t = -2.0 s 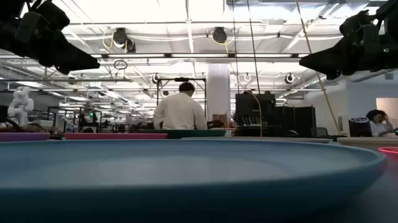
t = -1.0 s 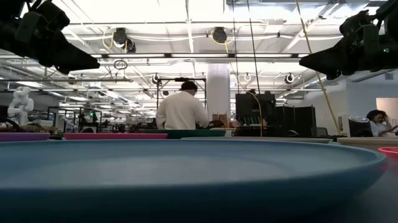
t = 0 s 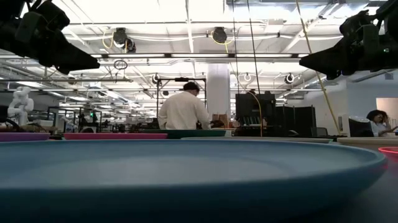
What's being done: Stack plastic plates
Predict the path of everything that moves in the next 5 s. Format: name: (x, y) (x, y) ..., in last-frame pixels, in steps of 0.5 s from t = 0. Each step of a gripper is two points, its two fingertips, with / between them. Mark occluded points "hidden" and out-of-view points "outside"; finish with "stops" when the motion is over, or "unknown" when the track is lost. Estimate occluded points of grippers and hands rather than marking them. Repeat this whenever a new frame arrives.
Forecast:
robot's left gripper: (100, 65)/(97, 61) (100, 65)/(97, 61) (98, 72)/(93, 72) (102, 56)/(99, 52) (104, 11)/(101, 4) (101, 0)/outside outside outside outside outside outside
robot's right gripper: (304, 68)/(303, 70) (304, 68)/(303, 70) (304, 68)/(303, 70) (305, 62)/(303, 67) (306, 30)/(302, 36) (277, 30)/(277, 35) (240, 38)/(240, 43) (211, 31)/(210, 37) (189, 66)/(189, 71) (166, 89)/(167, 92) (153, 84)/(157, 89)

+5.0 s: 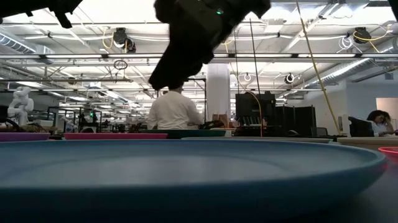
blue plastic plate: (171, 178) (171, 178) (167, 176) (168, 177) (174, 170) (184, 126) (238, 59) (238, 102) (248, 123) (258, 135) (262, 138)
robot's right gripper: (153, 84)/(157, 89) (160, 132)/(164, 130) (165, 148)/(168, 144) (166, 147)/(167, 147) (171, 132)/(171, 132) (185, 69)/(185, 69) (217, 65)/(217, 65) (229, 100)/(229, 100) (241, 114)/(241, 115) (244, 117)/(245, 120) (236, 93)/(236, 95)

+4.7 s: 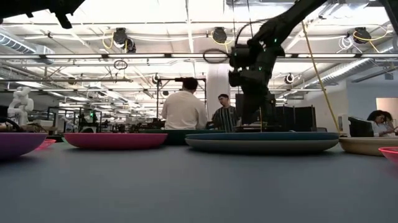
robot's left gripper: outside outside (98, 0)/outside (98, 1)/outside (103, 11)/(102, 2) (137, 25)/(140, 18) (157, 58)/(162, 57) (145, 100)/(150, 100) (148, 119)/(154, 118) (147, 119)/(157, 117) (149, 134)/(159, 133)
robot's right gripper: (245, 115)/(246, 117) (233, 88)/(233, 90) (263, 134)/(263, 134) (257, 137)/(257, 137) (247, 103)/(247, 103) (228, 59)/(228, 59) (235, 38)/(235, 38) (242, 32)/(242, 32) (243, 33)/(243, 33) stops

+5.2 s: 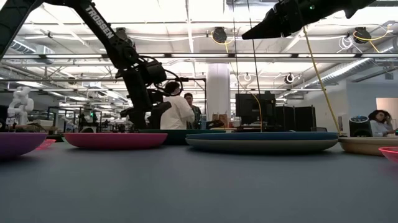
dark green plastic plate: (182, 136) (182, 136) (182, 136) (182, 136) (182, 136) (182, 136) (178, 129) (183, 128) (190, 128) (197, 83) (215, 79)
robot's left gripper: (149, 135)/(160, 134) (149, 134)/(160, 134) (150, 134)/(161, 134) (150, 134)/(160, 134) (152, 133)/(162, 133) (150, 134)/(161, 135) (152, 143)/(163, 144) (157, 142)/(162, 142) (164, 118)/(165, 117) (170, 74)/(170, 74) (186, 71)/(187, 70)

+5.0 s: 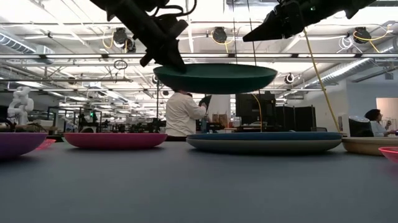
dark green plastic plate: (215, 79) (234, 102) (242, 107) (244, 107) (243, 113) (261, 124) (266, 126) stops
robot's left gripper: (186, 71)/(187, 70) (199, 86)/(200, 86) (202, 92)/(203, 92) (203, 91)/(204, 91) (202, 92)/(204, 91) (197, 94)/(207, 89) (184, 91)/(190, 90) (147, 114)/(142, 118) (140, 122)/(135, 123) (126, 141)/(121, 145) (126, 141)/(126, 141)

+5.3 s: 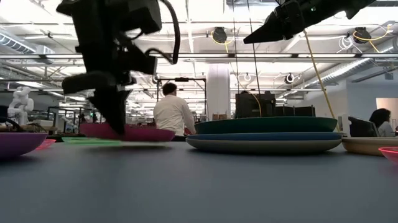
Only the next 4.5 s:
pink plastic plate: (127, 133) (163, 113) (199, 93) (235, 73) (235, 74) (235, 75) (236, 76) (252, 109) (261, 120) (264, 122)
robot's left gripper: (124, 131)/(124, 132) (178, 82)/(178, 82) (216, 53)/(216, 53) (233, 61)/(233, 60) stops

